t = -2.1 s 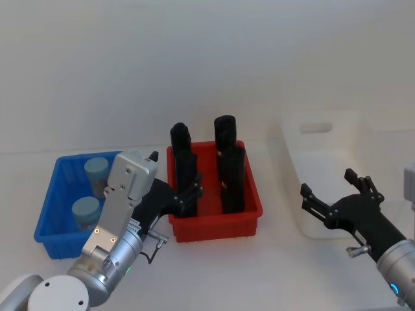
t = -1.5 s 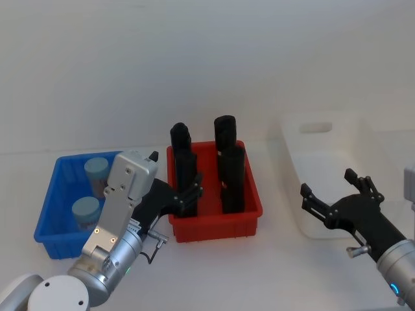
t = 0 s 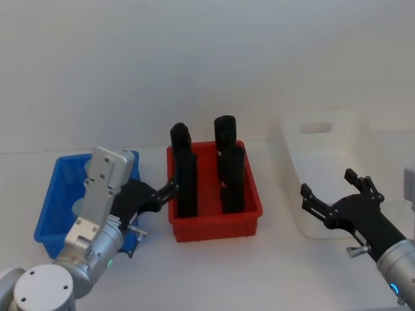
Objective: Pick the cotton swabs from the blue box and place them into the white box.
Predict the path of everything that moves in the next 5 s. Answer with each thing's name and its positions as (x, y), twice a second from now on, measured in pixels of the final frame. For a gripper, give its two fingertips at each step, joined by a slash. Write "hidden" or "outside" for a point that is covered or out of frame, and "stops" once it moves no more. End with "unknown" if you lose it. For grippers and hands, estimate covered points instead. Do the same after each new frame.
cotton swab jar with blue lid: (88, 214) (88, 214) (88, 214) (88, 214) (88, 214) (88, 214) (88, 214) (89, 213) (95, 205) (106, 188) (130, 179)
robot's left gripper: (130, 162)/(171, 178) (104, 171)/(144, 181) (89, 177)/(128, 184) (76, 185)/(114, 190) (64, 193)/(103, 199) (65, 199)/(102, 204) (66, 203)/(103, 206) (75, 207)/(102, 209) (80, 198)/(105, 202) (91, 170)/(116, 177) (116, 160)/(140, 170)

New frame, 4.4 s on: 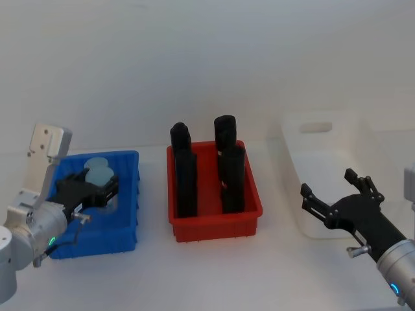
cotton swab jar with blue lid: (102, 190) (125, 181) (154, 181) (174, 186) (181, 188) (183, 188) (184, 189) (184, 189) (184, 189) (184, 189) (185, 185)
robot's left gripper: (88, 175)/(113, 181) (110, 160)/(134, 170) (143, 161)/(167, 173) (164, 164)/(187, 178) (171, 166)/(194, 179) (172, 166)/(196, 180) stops
robot's right gripper: (304, 188)/(346, 173) (304, 188)/(346, 173) (304, 188)/(346, 173) (304, 188)/(346, 173) (294, 191)/(336, 175) (264, 197)/(303, 177) (228, 209)/(263, 183) (194, 221)/(226, 189) (177, 219)/(208, 186) (170, 209)/(197, 183) (169, 197)/(189, 179)

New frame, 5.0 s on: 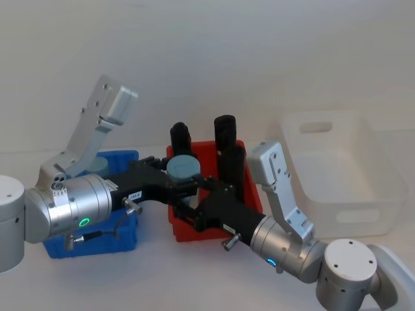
cotton swab jar with blue lid: (185, 185) (185, 181) (226, 168) (268, 155) (320, 144) (383, 143) (410, 146) hidden hidden (398, 129) (377, 144)
robot's right gripper: (169, 197)/(189, 179) (168, 193)/(189, 176) (188, 181)/(210, 166) (235, 164)/(258, 152) (302, 149)/(328, 142) (364, 147)/(391, 145) (399, 152)/outside (408, 136)/outside (404, 125)/outside (379, 134)/(403, 133) (359, 147)/(381, 144)

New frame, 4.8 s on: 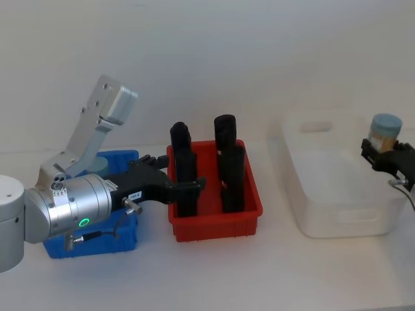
cotton swab jar with blue lid: (383, 137) (367, 155) (356, 204) (355, 204) (355, 204) (355, 204) (355, 204) (355, 204) (355, 204) (355, 204) hidden
robot's left gripper: (167, 163)/(202, 184) (167, 163)/(202, 184) (167, 163)/(202, 184) (167, 163)/(202, 184) (167, 163)/(202, 184) (165, 162)/(201, 183) (162, 159)/(199, 180) (158, 157)/(198, 178) (156, 157)/(197, 177) stops
robot's right gripper: (364, 143)/(387, 141) (354, 150)/(379, 147) (350, 151)/(384, 147) (360, 138)/(396, 134) (373, 126)/(410, 124) (368, 130)/(406, 126) (344, 151)/(383, 143) (320, 173)/(360, 161) (304, 188)/(346, 173) stops

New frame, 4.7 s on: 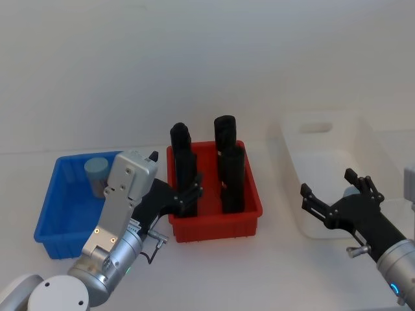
black cylindrical roll: (233, 179) (233, 179) (233, 179) (232, 179) (231, 179) (228, 179) (227, 176) (242, 161) (267, 139) (289, 125) (303, 143)
robot's right gripper: (304, 188)/(346, 173) (296, 185)/(337, 170) (270, 175)/(306, 158) (241, 171)/(273, 153) (215, 174)/(242, 154) (206, 173)/(228, 156) (210, 166)/(223, 155) (218, 139)/(231, 129) (245, 109)/(260, 100) (283, 102)/(299, 95) (301, 109)/(319, 104)

